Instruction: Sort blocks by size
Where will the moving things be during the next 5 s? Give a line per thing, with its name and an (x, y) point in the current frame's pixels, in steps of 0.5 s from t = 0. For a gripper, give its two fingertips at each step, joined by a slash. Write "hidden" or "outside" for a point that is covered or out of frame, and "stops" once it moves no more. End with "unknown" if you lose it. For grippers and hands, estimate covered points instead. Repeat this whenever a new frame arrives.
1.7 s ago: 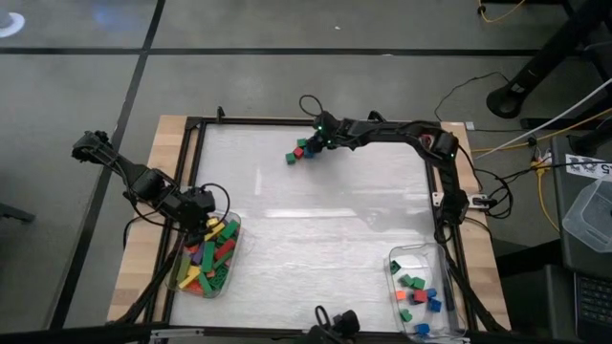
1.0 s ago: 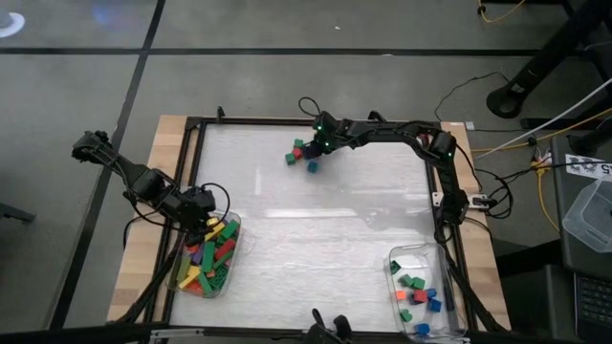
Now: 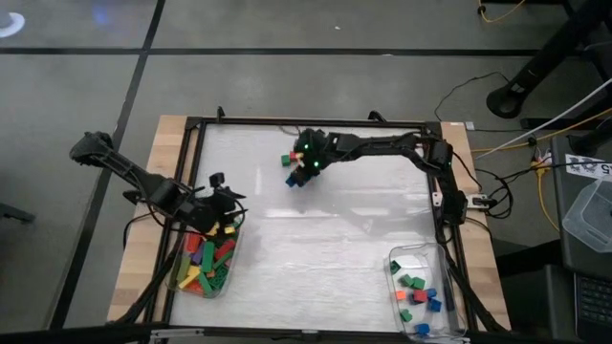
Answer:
blue cube: (292, 181) (295, 189) (297, 194) (295, 198) (295, 200) (295, 200) (295, 200) hidden (295, 200) (295, 200) (294, 188)
robot's left gripper: (246, 198)/(248, 208) (250, 202)/(251, 213) (250, 202)/(251, 213) (252, 204)/(254, 214) (261, 204)/(263, 215) (268, 197)/(271, 207) (297, 203)/(299, 214) (302, 195)/(306, 203) (294, 192)/(298, 200) stops
robot's right gripper: (294, 178)/(297, 176) (300, 186)/(304, 180) (303, 187)/(308, 181) (300, 196)/(302, 192) (316, 227)/(318, 223) (361, 267)/(360, 261) (401, 279)/(403, 270) (418, 281)/(422, 270) stops

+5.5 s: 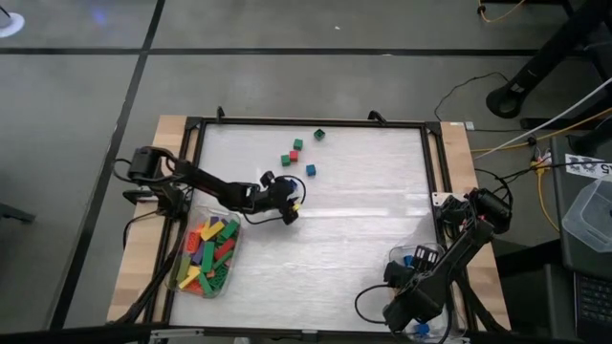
blue cube: (293, 186) (293, 186) (293, 186) (303, 207) (313, 227) (314, 242) (311, 250) hidden hidden hidden hidden
robot's left gripper: (294, 190)/(299, 198) (291, 180)/(296, 186) (290, 182)/(295, 189) (298, 191)/(301, 197) (322, 225)/(319, 230) (317, 247)/(312, 253) (316, 250)/(311, 257) (321, 240)/(315, 252) (325, 216)/(322, 230) (321, 186)/(323, 198) (297, 155)/(304, 164)
robot's right gripper: (416, 282)/(420, 268) (415, 283)/(419, 269) (413, 283)/(418, 269) (395, 280)/(398, 265) (344, 258)/(345, 244) (316, 254)/(314, 240) (310, 257)/(308, 247) (327, 257)/(325, 249) (380, 271)/(382, 263) (402, 290)/(407, 278) (407, 291)/(415, 275)

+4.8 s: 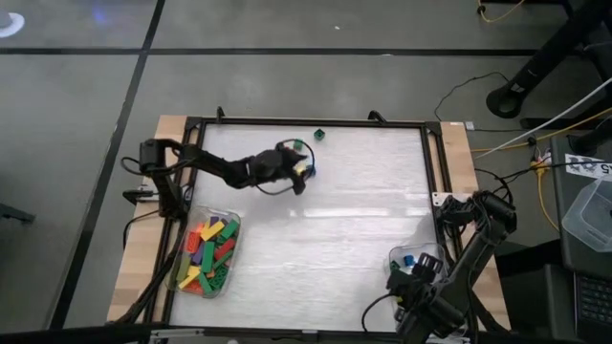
green cube: hidden hidden hidden hidden (286, 160) (287, 161) (291, 184) (299, 223) (304, 246) stops
robot's left gripper: (310, 159)/(315, 170) (291, 153)/(298, 163) (288, 155)/(294, 166) (291, 153)/(297, 163) (279, 152)/(288, 160) (279, 155)/(284, 160) (300, 187)/(302, 191) (312, 231)/(309, 236) (308, 246)/(305, 252) stops
robot's right gripper: (407, 290)/(414, 275) (405, 290)/(413, 273) (403, 288)/(410, 272) (403, 288)/(410, 272) (400, 286)/(407, 269) (388, 278)/(396, 262) (365, 259)/(371, 242) (332, 242)/(332, 226) (308, 252)/(304, 235) (303, 258)/(299, 240) (302, 255)/(300, 243)

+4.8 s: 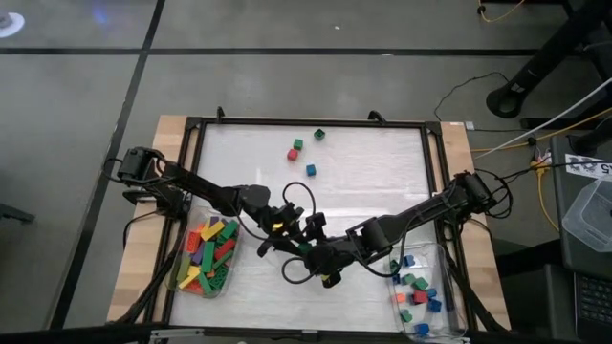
green cube: (304, 248) hidden hidden hidden (409, 270) (411, 285) stops
robot's left gripper: (308, 250)/(303, 256) (309, 248)/(303, 256) (311, 244)/(302, 256) (311, 244)/(302, 256) (311, 225)/(304, 236) (266, 185)/(260, 200) (233, 178)/(230, 193) (238, 182)/(235, 196) stops
robot's right gripper: (303, 257)/(299, 240) (305, 255)/(302, 245) (364, 261)/(365, 251) (409, 291)/(412, 280) (410, 294)/(416, 277) (370, 222)/(377, 205) (328, 182)/(331, 167) (320, 158)/(328, 148) (309, 158)/(321, 152) (304, 168)/(315, 163) (306, 168)/(318, 163)

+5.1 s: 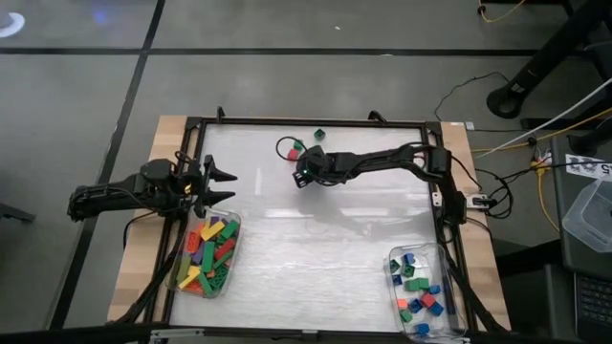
robot's right gripper: (305, 169)/(317, 165) (307, 171)/(314, 167) (310, 185)/(316, 181) (334, 222)/(338, 217) (404, 267)/(411, 260) (418, 278)/(427, 272) (392, 251)/(405, 242) (347, 179)/(358, 169) (319, 140)/(329, 131) (313, 136)/(322, 129) (314, 134)/(323, 128)

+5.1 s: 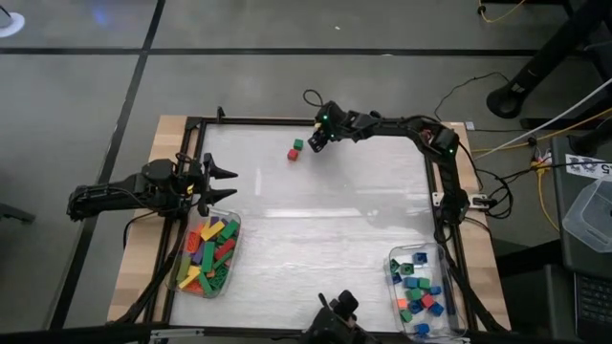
robot's right gripper: (315, 136)/(324, 129) (317, 135)/(326, 129) (318, 133)/(321, 131) (315, 149)/(317, 148) (344, 203)/(347, 202) (409, 263)/(413, 259) (425, 284)/(436, 274) (336, 210)/(345, 199) (287, 165)/(293, 155) (289, 158)/(296, 149) (286, 156)/(293, 148)

